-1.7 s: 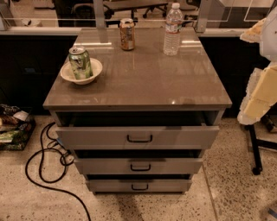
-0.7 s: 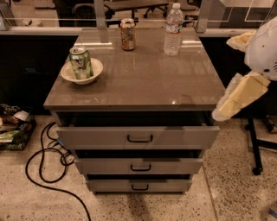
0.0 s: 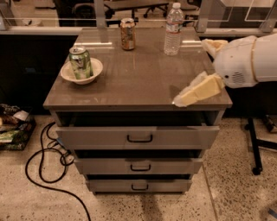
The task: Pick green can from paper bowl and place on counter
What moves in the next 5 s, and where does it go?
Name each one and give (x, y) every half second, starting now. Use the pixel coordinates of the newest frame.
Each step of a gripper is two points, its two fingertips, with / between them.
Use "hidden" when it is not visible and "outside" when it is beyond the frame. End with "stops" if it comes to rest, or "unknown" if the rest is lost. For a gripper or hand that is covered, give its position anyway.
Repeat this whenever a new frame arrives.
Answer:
robot gripper: (176, 102)/(203, 42) (163, 94)/(194, 40) (151, 87)/(182, 38) (138, 80)/(169, 35) (126, 74)/(156, 32) (111, 74)/(141, 36) (101, 77)/(131, 41) (92, 77)/(123, 43) (83, 75)/(114, 42) (76, 73)/(105, 41) (71, 72)/(94, 44)

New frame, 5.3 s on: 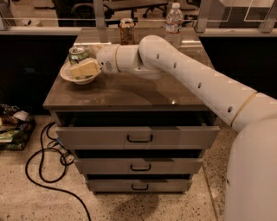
green can: (80, 63) (78, 64) (76, 65) (75, 64) (74, 61) (78, 46) (91, 36) (107, 41) (125, 50) (138, 58) (146, 66)
robot gripper: (68, 71)/(86, 47) (66, 69)/(81, 49) (64, 67)/(77, 50) (63, 64)/(73, 50) (62, 60)/(73, 44) (67, 44)/(78, 30) (80, 33)/(90, 20) (95, 37)/(106, 25) (113, 45)/(122, 34) (126, 53)/(136, 42) (135, 61)/(145, 50)

